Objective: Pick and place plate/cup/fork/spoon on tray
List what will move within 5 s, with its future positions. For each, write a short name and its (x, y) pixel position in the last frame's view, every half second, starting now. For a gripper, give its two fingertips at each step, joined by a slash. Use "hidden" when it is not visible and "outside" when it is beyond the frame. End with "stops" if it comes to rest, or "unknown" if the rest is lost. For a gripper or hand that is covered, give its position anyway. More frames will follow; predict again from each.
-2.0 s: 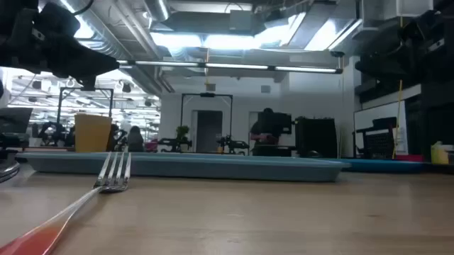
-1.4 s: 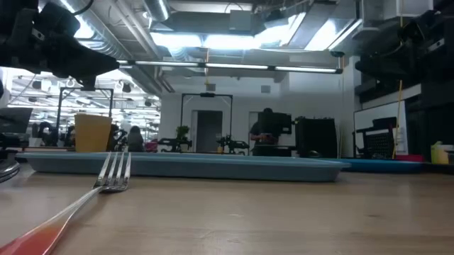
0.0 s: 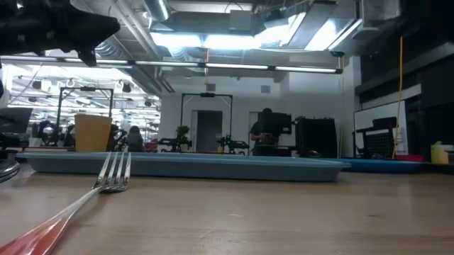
tan paper cup: (93, 135) (93, 135) (93, 135) (93, 135) (93, 135) (93, 135) (93, 135) (91, 135) (103, 130) (140, 120) (139, 137)
robot's left gripper: (120, 25)/(118, 22) (123, 46)/(123, 44) (116, 38)/(117, 37) (134, 56)/(136, 56) (120, 97)/(122, 97) (94, 101)/(98, 100) (94, 112)/(98, 112) (97, 127)/(101, 127) (104, 110)/(105, 110) (146, 107)/(146, 107) (144, 127)/(144, 127)
robot's right gripper: outside (327, 30)/(328, 30) (321, 56)/(321, 56) (313, 60)/(313, 60) (318, 66)/(318, 66) (324, 72)/(324, 72) (326, 74)/(326, 74) stops

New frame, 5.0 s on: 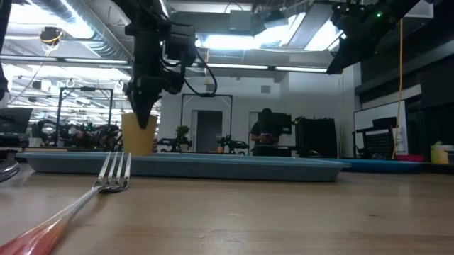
blue plate: (368, 165) (368, 165) (368, 165) (368, 165) (368, 165) (368, 165) (368, 165) (368, 165) (364, 164) (314, 122) (287, 129)
robot's left gripper: (144, 127)/(144, 127) (151, 100)/(152, 100) (115, 78)/(115, 78) (91, 69)/(92, 68) (103, 48)/(104, 45) stops
robot's right gripper: (327, 75)/(327, 75) (329, 76)/(329, 77) (341, 100)/(342, 100) (318, 94)/(319, 94) (322, 102)/(323, 103) (336, 132)/(336, 133) (360, 159)/(360, 157) (366, 174)/(365, 168) (365, 167)/(365, 167) (317, 108)/(317, 108) (277, 107)/(277, 107)

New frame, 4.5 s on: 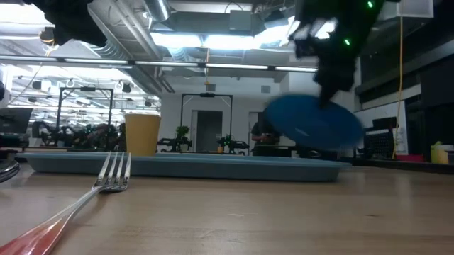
blue plate: (314, 122) (287, 129) (261, 135) (242, 145) (239, 156) stops
robot's left gripper: (105, 46)/(106, 42) (105, 46)/(105, 43) (105, 46)/(105, 43) (105, 46)/(105, 43) (105, 46)/(105, 43) (105, 46)/(105, 43) (103, 41)/(103, 36) (97, 31)/(97, 24) (94, 12)/(93, 3) outside outside
robot's right gripper: (317, 108)/(317, 108) (277, 107)/(277, 107) (275, 133)/(273, 132) (281, 137)/(279, 135) (279, 136)/(275, 133) (312, 107)/(311, 103) (426, 140)/(423, 132) (365, 106)/(364, 105) outside outside outside

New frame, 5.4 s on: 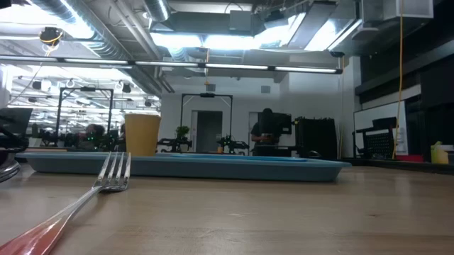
metal spoon: (6, 172) (6, 172) (6, 172) (6, 172) (7, 172) (8, 172) (11, 171) (13, 171) (15, 171) (39, 92) (112, 108)
robot's left gripper: outside outside outside outside outside outside outside outside outside (16, 89)/(17, 89) (120, 108)/(121, 108)
robot's right gripper: outside outside/(223, 4) (270, 84)/(281, 96) (272, 86)/(281, 97) (273, 86)/(282, 97) (273, 86)/(282, 97) (273, 86)/(282, 97) (273, 86)/(282, 97) (273, 86)/(282, 97) (270, 82)/(279, 94) (278, 74)/(287, 88)

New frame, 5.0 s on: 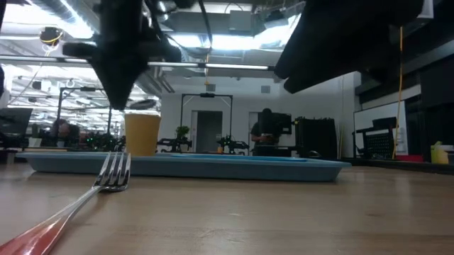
metal spoon: (112, 108) (101, 149) hidden hidden hidden hidden hidden hidden hidden hidden hidden
robot's left gripper: (120, 108)/(121, 108) (110, 150)/(110, 150) (112, 154)/(115, 155) (111, 153)/(116, 154) (107, 93)/(110, 89) outside outside outside outside outside (91, 10)/(85, 6)
robot's right gripper: (278, 74)/(287, 88) (301, 63)/(308, 80) (302, 62)/(308, 78) (302, 61)/(308, 78) (302, 62)/(308, 78) (297, 53)/(304, 72) (283, 38)/(291, 58) stops

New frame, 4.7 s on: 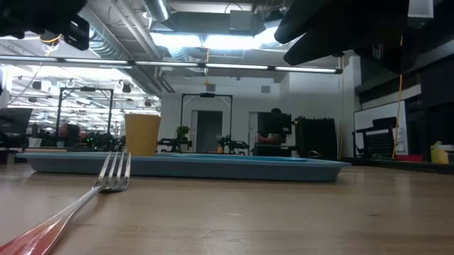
robot's left gripper: outside (100, 24)/(95, 20) (118, 59)/(115, 57) (120, 66)/(118, 63) stops
robot's right gripper: (280, 37)/(289, 57) (282, 36)/(290, 57) (287, 34)/(294, 55) (289, 33)/(296, 55) (305, 29)/(310, 55) (226, 48)/(236, 61) outside outside (96, 54)/(123, 73) (76, 146)/(106, 160) (77, 190)/(108, 201)

